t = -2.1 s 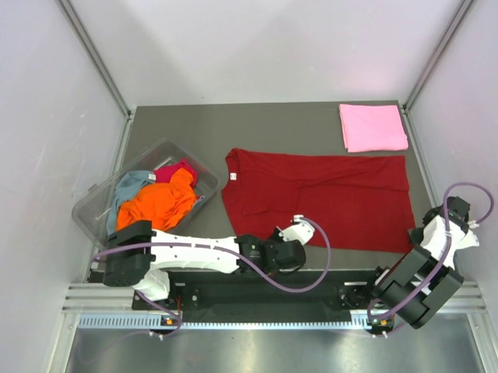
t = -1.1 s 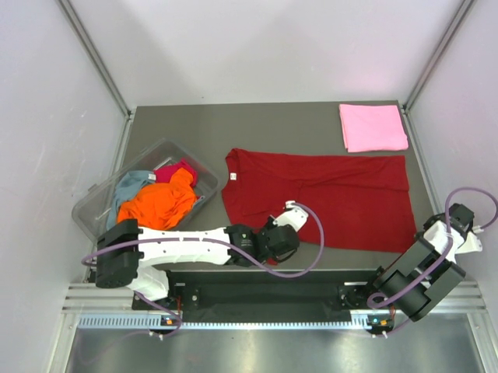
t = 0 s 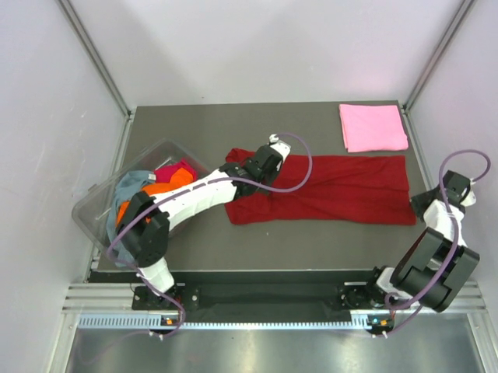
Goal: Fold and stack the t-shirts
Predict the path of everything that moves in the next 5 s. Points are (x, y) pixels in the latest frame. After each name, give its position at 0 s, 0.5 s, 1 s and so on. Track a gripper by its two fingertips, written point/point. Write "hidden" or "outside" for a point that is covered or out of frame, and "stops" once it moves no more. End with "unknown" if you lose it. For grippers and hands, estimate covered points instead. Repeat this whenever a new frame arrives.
robot's left gripper: (263, 182)/(263, 182) (263, 176)/(263, 176) (261, 174)/(261, 174) (260, 174)/(260, 174) (260, 174)/(260, 174) (262, 170)/(262, 170) (262, 171)/(262, 171) (262, 146)/(267, 148) (221, 164)/(226, 164) (220, 191)/(224, 191) (222, 194)/(226, 193)
robot's right gripper: (413, 207)/(413, 207) (411, 204)/(411, 204) (410, 194)/(410, 194) (409, 193)/(409, 193) (408, 194)/(408, 194) (410, 192)/(410, 192) (407, 186)/(409, 190) (371, 162)/(378, 166) (290, 167)/(301, 170) (275, 186)/(283, 193) (267, 193)/(275, 200)

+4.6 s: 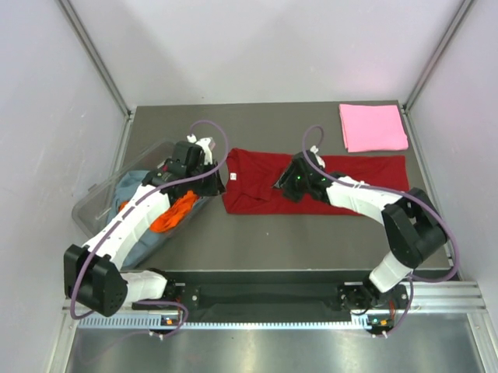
robot's left gripper: (221, 191)/(225, 191) (223, 193)/(226, 193) (222, 194)/(226, 193) (222, 194)/(225, 194) (221, 194)/(225, 194) (222, 194)/(225, 194) (222, 194)/(225, 194) (222, 194)/(225, 194) (222, 194)/(225, 194) (222, 196)/(226, 196) (230, 204)/(231, 204)
robot's right gripper: (273, 187)/(281, 193) (266, 194)/(274, 201) (266, 195)/(271, 200) (267, 196)/(271, 200) (268, 195)/(270, 197) (266, 192)/(269, 195) (265, 191)/(267, 194) (265, 193)/(268, 196) (261, 185)/(261, 185) (260, 174)/(260, 174) (260, 165)/(260, 165)

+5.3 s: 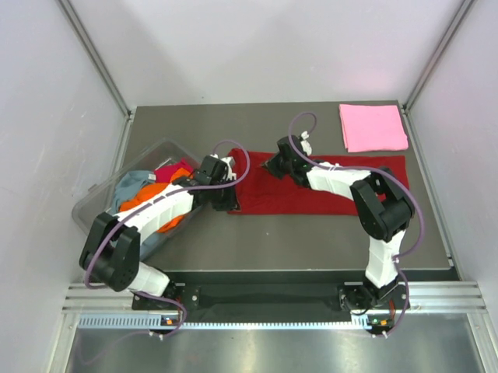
robot's left gripper: (239, 209)/(240, 209) (236, 211)/(236, 211) (236, 213)/(236, 213) (235, 212)/(235, 212) (235, 212)/(235, 212) (239, 194)/(240, 194) (252, 161)/(256, 161) (255, 164)/(260, 164) (258, 162)/(263, 163) (262, 162)/(268, 162) (263, 160)/(269, 160)
robot's right gripper: (263, 164)/(263, 164) (265, 161)/(265, 161) (267, 158)/(267, 158) (269, 153)/(269, 153) (260, 150)/(261, 152) (276, 140)/(279, 142) (285, 158)/(290, 158) (288, 166)/(293, 166) (288, 170)/(293, 170) (294, 169)/(294, 169) (298, 169)/(298, 169)

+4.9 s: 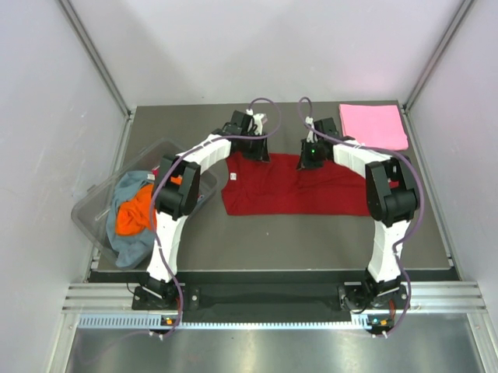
robot's left gripper: (263, 160)/(269, 161) (262, 160)/(268, 161) (266, 160)/(267, 161) (264, 156)/(264, 156) (253, 151)/(253, 151) (251, 155)/(251, 155) (255, 151)/(255, 151) (253, 152)/(255, 152) (245, 153)/(248, 152) (252, 201)/(255, 201) (240, 211)/(243, 211)
robot's right gripper: (298, 169)/(298, 169) (300, 171)/(300, 171) (300, 171)/(300, 171) (300, 166)/(300, 166) (301, 161)/(301, 161) (302, 164)/(302, 164) (302, 165)/(302, 165) (303, 164)/(303, 164) (307, 168)/(310, 168) (323, 196)/(324, 196) (343, 208)/(344, 209)

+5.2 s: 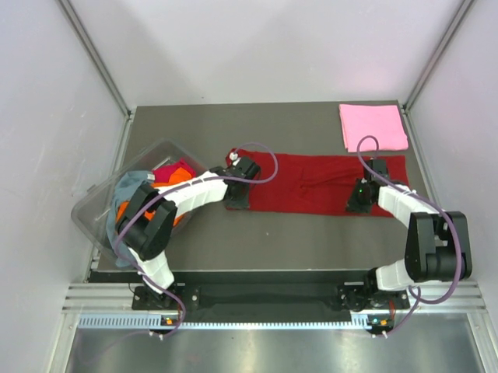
dark red t-shirt: (317, 183) (317, 183) (317, 183) (317, 183) (317, 183) (317, 183) (317, 183) (317, 183) (315, 178) (314, 176) (312, 173)
robot's left gripper: (237, 207)/(241, 208) (238, 207)/(242, 207) (235, 209)/(239, 209) (246, 183)/(250, 183) (238, 169)/(243, 169) (232, 152)/(236, 151) (229, 156)/(233, 156) (231, 151)/(231, 151) (234, 139)/(234, 139) (239, 127)/(240, 127) (232, 127)/(236, 125)
robot's right gripper: (347, 209)/(348, 210) (358, 204)/(359, 205) (368, 209)/(369, 210) (364, 189)/(366, 191) (356, 186)/(359, 188) (350, 186)/(353, 188) (349, 186)/(352, 188) (348, 185)/(351, 187) (348, 179)/(351, 181) (347, 173)/(350, 175) (345, 172)/(349, 174)

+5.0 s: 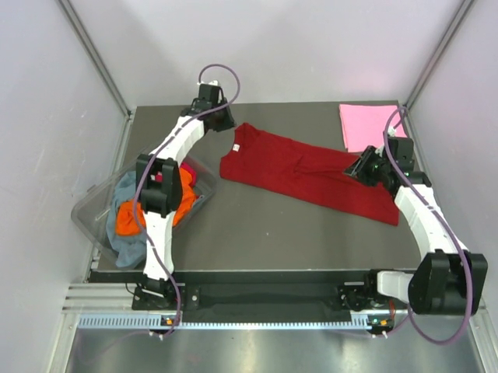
robot's left gripper: (232, 128)/(236, 126) (238, 173)/(241, 172) (234, 169)/(236, 168) (232, 158)/(235, 158) (233, 141)/(236, 140) (233, 143)/(237, 142) (259, 148)/(264, 148) (246, 176)/(250, 175) (232, 172)/(237, 172) (230, 173)/(235, 173) (226, 172)/(232, 172)
robot's right gripper: (345, 172)/(348, 174) (343, 175)/(347, 178) (342, 175)/(346, 177) (342, 176)/(346, 179) (342, 190)/(347, 192) (347, 206)/(354, 207) (346, 217)/(356, 218) (340, 215)/(348, 211) (343, 216)/(350, 211) (346, 221)/(352, 216) (348, 220)/(352, 216)

